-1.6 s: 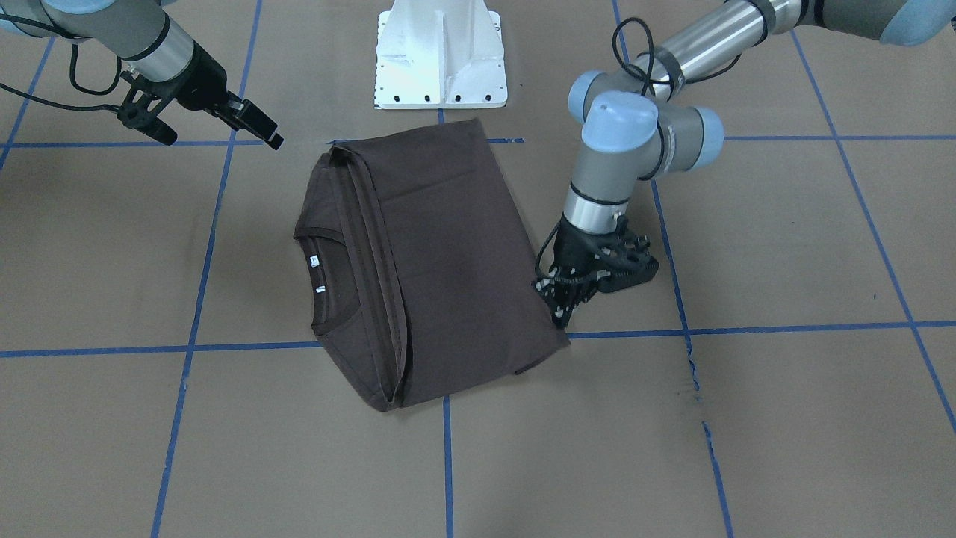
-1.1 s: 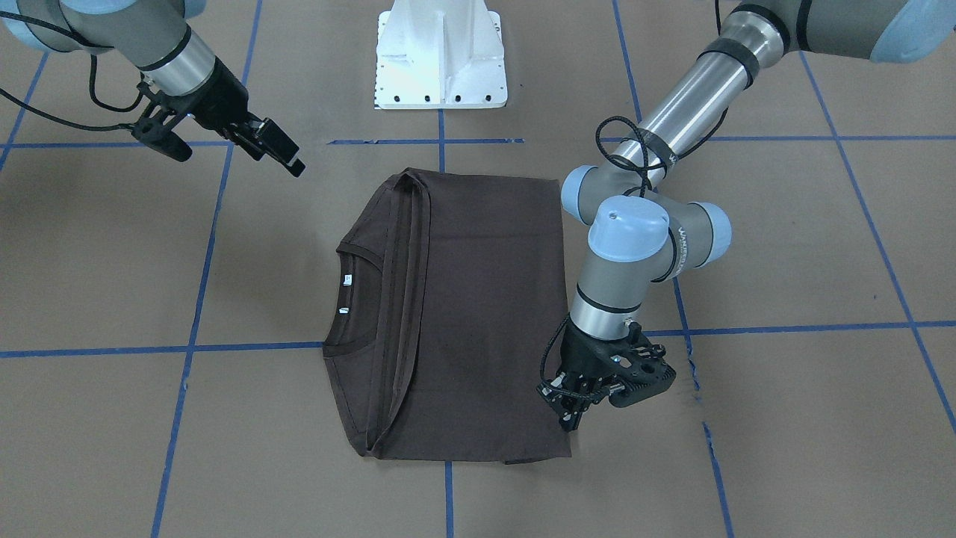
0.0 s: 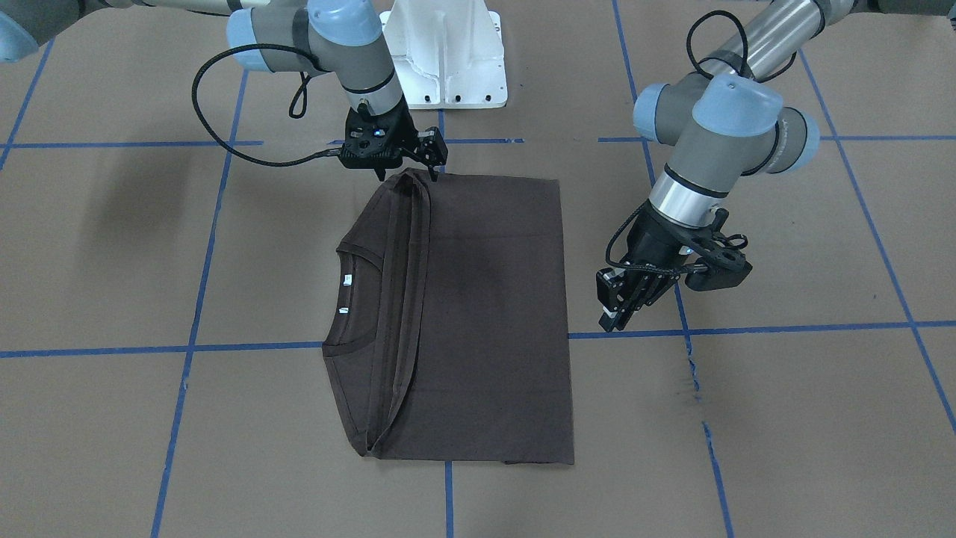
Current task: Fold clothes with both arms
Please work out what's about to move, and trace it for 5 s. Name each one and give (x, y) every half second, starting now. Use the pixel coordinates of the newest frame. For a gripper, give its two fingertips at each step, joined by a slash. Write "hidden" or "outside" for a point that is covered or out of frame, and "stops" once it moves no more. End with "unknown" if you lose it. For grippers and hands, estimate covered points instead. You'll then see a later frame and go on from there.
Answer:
robot's left gripper: (614, 328)/(604, 330) (615, 328)/(605, 330) (615, 328)/(605, 329) (615, 327)/(605, 329) (614, 324)/(604, 326) (613, 318)/(602, 319) (611, 316)/(601, 317) (609, 300)/(598, 302) stops
robot's right gripper: (434, 180)/(386, 180) (445, 182)/(406, 187) (438, 184)/(408, 188) (416, 186)/(416, 187) (394, 180)/(394, 180) (395, 166)/(374, 169) (408, 163)/(362, 163) (409, 186)/(375, 170) (405, 196)/(377, 179) (401, 197)/(376, 181) (392, 189)/(388, 187)

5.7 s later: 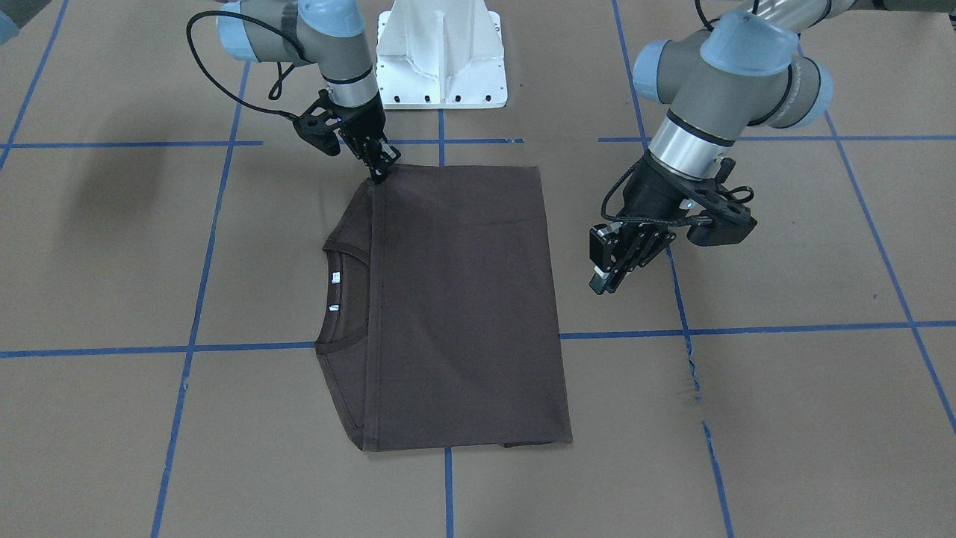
robot's left gripper: (606, 292)/(595, 293) (605, 286)/(594, 288) (605, 286)/(595, 288) (605, 286)/(595, 288) (605, 286)/(594, 287) (603, 279)/(593, 280) (562, 236)/(552, 238) (533, 184)/(523, 188) (533, 163)/(520, 169) (531, 158)/(517, 164) (526, 157)/(513, 163)
robot's right gripper: (381, 182)/(381, 182) (378, 180)/(376, 179) (387, 184)/(366, 171) (388, 183)/(367, 170) (382, 180)/(373, 174) (379, 176)/(378, 175) (374, 168)/(373, 168) stops

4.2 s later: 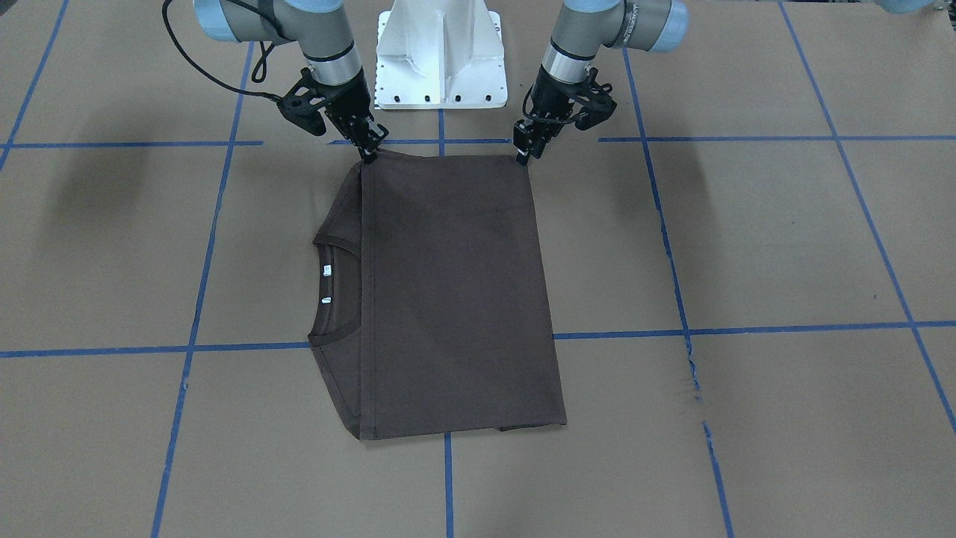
dark brown T-shirt: (439, 296) (439, 296) (439, 296) (438, 294) (436, 289) (434, 285) (430, 284) (426, 285) (423, 287) (424, 301) (424, 310)
robot's left gripper: (533, 159)/(520, 166) (529, 157)/(516, 164) (526, 158)/(513, 163) (525, 160)/(515, 165) (513, 161)/(512, 161) (511, 149)/(510, 149) (513, 118)/(512, 118) (510, 157)/(510, 157) (523, 208)/(522, 208) (529, 247)/(529, 247) (552, 332)/(550, 332)
robot's right gripper: (371, 162)/(370, 162) (370, 163)/(370, 163) (369, 164)/(368, 164) (367, 165)/(366, 164) (367, 164)/(366, 164) (363, 155)/(362, 154) (354, 120)/(353, 120) (350, 147)/(349, 147) (350, 213)/(349, 212) (351, 260)/(350, 259) (355, 324)/(352, 323)

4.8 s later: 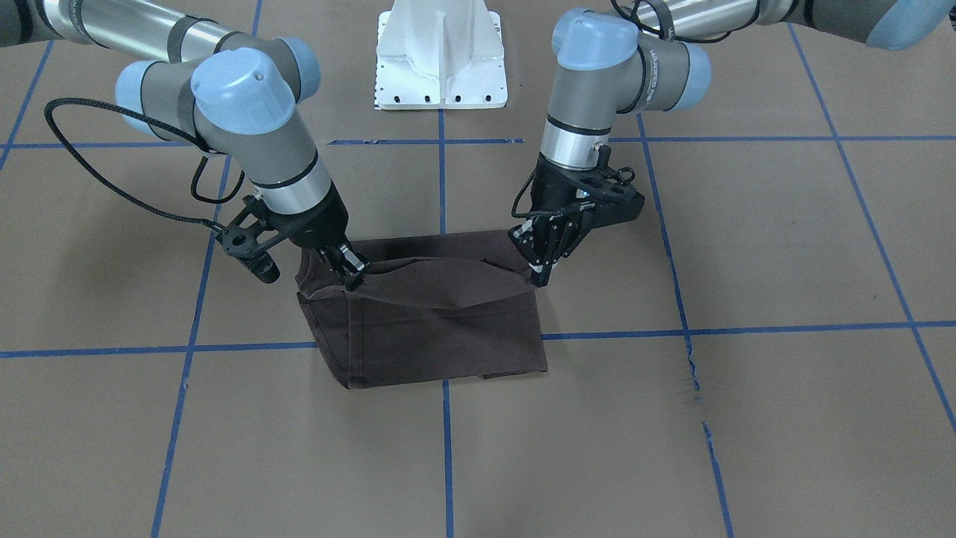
robot's left gripper: (537, 281)/(537, 281) (581, 372)/(563, 377) (627, 366)/(597, 372) (788, 342)/(754, 339) outside outside outside outside outside outside outside
robot's right gripper: (353, 286)/(352, 285) (347, 385)/(322, 371) (270, 427)/(221, 402) (76, 435)/(18, 423) outside outside outside outside outside stops

